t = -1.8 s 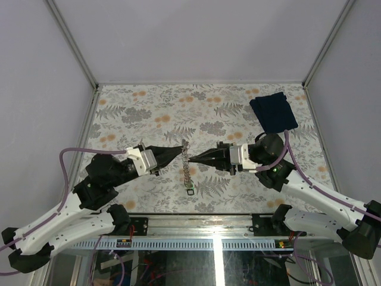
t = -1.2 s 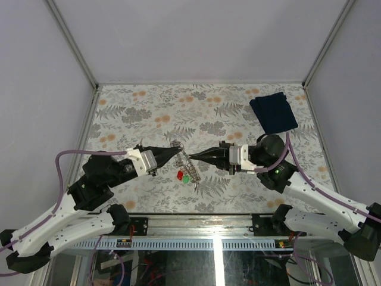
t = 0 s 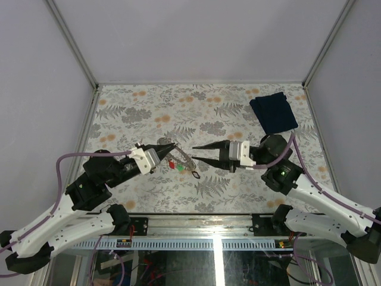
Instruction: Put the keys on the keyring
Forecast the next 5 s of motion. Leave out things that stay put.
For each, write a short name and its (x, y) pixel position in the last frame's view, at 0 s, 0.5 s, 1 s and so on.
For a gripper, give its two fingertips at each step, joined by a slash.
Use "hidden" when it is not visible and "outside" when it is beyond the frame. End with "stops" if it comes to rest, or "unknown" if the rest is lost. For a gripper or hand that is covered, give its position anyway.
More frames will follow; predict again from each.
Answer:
robot's left gripper: (177, 145)/(177, 145) (179, 139)/(179, 139) (179, 138)/(179, 138) (181, 138)/(181, 139) (180, 138)/(180, 139) (178, 141)/(179, 142) (179, 140)/(179, 140) (178, 140)/(178, 140) (183, 151)/(183, 151) (190, 164)/(190, 165) (191, 165)/(191, 165)
robot's right gripper: (192, 156)/(193, 148) (189, 132)/(194, 126) (182, 141)/(187, 138) (183, 140)/(185, 138) (184, 138)/(184, 138) (189, 138)/(189, 138) (189, 138)/(189, 138) (188, 148)/(190, 141) (197, 150)/(199, 141) (196, 162)/(195, 155) (191, 166)/(190, 160)

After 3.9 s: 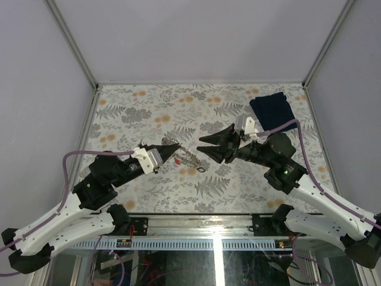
large metal keyring with tagged keys: (183, 154) (183, 155) (184, 157) (184, 158) (185, 159) (186, 160) (186, 161) (187, 162) (187, 164) stops
robot's left gripper: (181, 145)/(181, 146) (189, 163)/(189, 163) (191, 164)/(191, 165) (191, 165)/(191, 165) (191, 163)/(191, 163) (185, 161)/(186, 165) (182, 161)/(183, 165) (184, 158)/(185, 162) (185, 156)/(186, 160) (183, 158)/(184, 161) (178, 155)/(179, 160)
robot's right gripper: (197, 147)/(199, 139) (196, 159)/(197, 151) (192, 165)/(191, 159) (190, 165)/(190, 162) (190, 161)/(190, 161) (190, 157)/(190, 157) (191, 156)/(191, 156) (190, 155)/(190, 155) (192, 152)/(192, 152) (190, 153)/(190, 153) (187, 154)/(187, 154)

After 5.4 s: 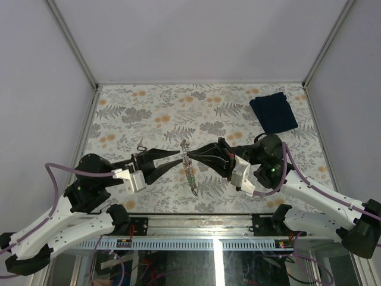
robot's right gripper: (188, 155)/(188, 155) (187, 155)/(187, 155) (187, 153)/(187, 153) (188, 157)/(188, 150) (195, 159)/(196, 151) (193, 160)/(193, 155) (192, 159)/(192, 152) (189, 157)/(190, 150) (188, 157)/(188, 153) (187, 154)/(187, 154) (188, 151)/(188, 151)

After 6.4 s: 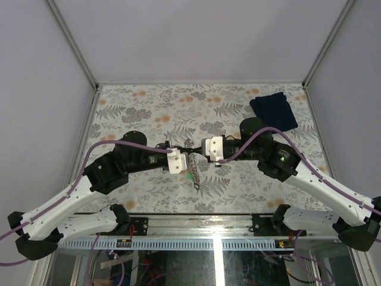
large metal keyring with tagged keys: (192, 164) (192, 165) (192, 166) (192, 166) (193, 167) (193, 168) (193, 169) stops
robot's left gripper: (193, 150)/(193, 150) (184, 153)/(185, 153) (186, 158)/(186, 159) (190, 161)/(190, 162) (191, 162)/(191, 162) (191, 163)/(191, 163) (187, 156)/(188, 161) (194, 154)/(195, 161) (194, 148)/(195, 155) (195, 152)/(196, 156) (195, 155)/(195, 155)
robot's right gripper: (193, 151)/(193, 151) (198, 149)/(198, 143) (196, 156)/(196, 150) (192, 161)/(192, 155) (191, 164)/(191, 160) (190, 162)/(190, 162) (193, 157)/(193, 157) (196, 156)/(196, 156) (196, 154)/(196, 154) stops

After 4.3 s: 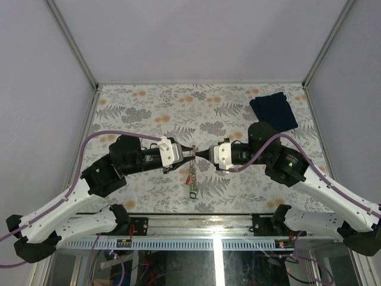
robot's left gripper: (195, 151)/(196, 157) (195, 155)/(195, 155) (192, 161)/(192, 161) (188, 161)/(188, 162) (190, 164)/(190, 164) stops
robot's right gripper: (196, 154)/(196, 154) (195, 153)/(195, 153) (197, 154)/(197, 149) (198, 157)/(197, 151) (195, 161)/(194, 155) (193, 163)/(192, 157) (193, 165)/(192, 159) (192, 166)/(191, 161) (191, 167)/(190, 163) stops

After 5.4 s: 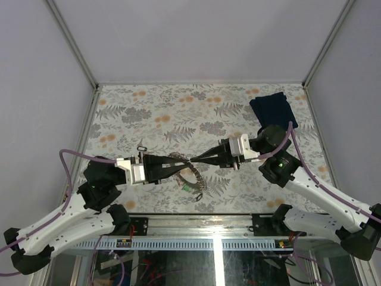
large metal keyring with tagged keys: (188, 175) (189, 174) (190, 173) (191, 173) (191, 172) (192, 172) (193, 171) (193, 170) stops
robot's left gripper: (191, 162)/(192, 164) (186, 161)/(188, 167) (188, 153)/(190, 160) (191, 153)/(192, 157) (192, 153)/(192, 153) (190, 153)/(190, 153) (191, 156)/(191, 156) (191, 157)/(191, 157) (187, 154)/(188, 161) (179, 152)/(181, 159) (184, 151)/(187, 161)
robot's right gripper: (191, 160)/(191, 160) (193, 152)/(193, 152) (193, 151)/(193, 151) (193, 151)/(193, 151) (193, 151)/(193, 151) (193, 156)/(193, 151) (193, 156)/(192, 152) (191, 156)/(191, 154) (192, 153)/(192, 153) (194, 157)/(194, 157) (195, 155)/(195, 155)

